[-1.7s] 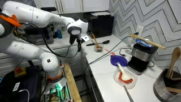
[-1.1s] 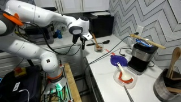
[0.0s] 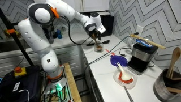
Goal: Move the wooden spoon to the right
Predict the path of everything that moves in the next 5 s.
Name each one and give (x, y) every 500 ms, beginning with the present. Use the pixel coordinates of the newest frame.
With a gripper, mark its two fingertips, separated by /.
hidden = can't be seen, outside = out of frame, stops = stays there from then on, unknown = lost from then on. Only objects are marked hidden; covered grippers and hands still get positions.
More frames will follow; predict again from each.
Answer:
wooden spoon: (96, 43) (96, 43) (96, 43) (96, 43) (96, 43) (96, 43) (96, 43) (97, 43) (98, 41) (101, 37) (108, 36)
gripper: (101, 40)/(101, 35) (95, 44)/(96, 39) (95, 43)/(97, 39) (93, 45)/(98, 42) (91, 44)/(95, 42) (94, 41)/(99, 38) (93, 43)/(97, 40) (94, 42)/(95, 41) (94, 40)/(95, 39) (96, 35)/(97, 34) (104, 33)/(104, 32)

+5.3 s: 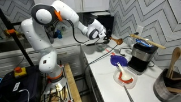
wooden spoon: (115, 40) (118, 39) (118, 38) (120, 38) (123, 48) (127, 61) (128, 63) (132, 71) (136, 78) (133, 80) (129, 82)
gripper: (110, 39)/(111, 37) (113, 39)/(114, 37) (112, 39)/(113, 37) (116, 38)/(117, 36) (118, 46)/(119, 44) (119, 59)/(121, 57) (119, 60)/(121, 58) (121, 68)/(123, 66) (124, 76)/(126, 74) (122, 78)/(124, 76) (119, 76)/(121, 74)

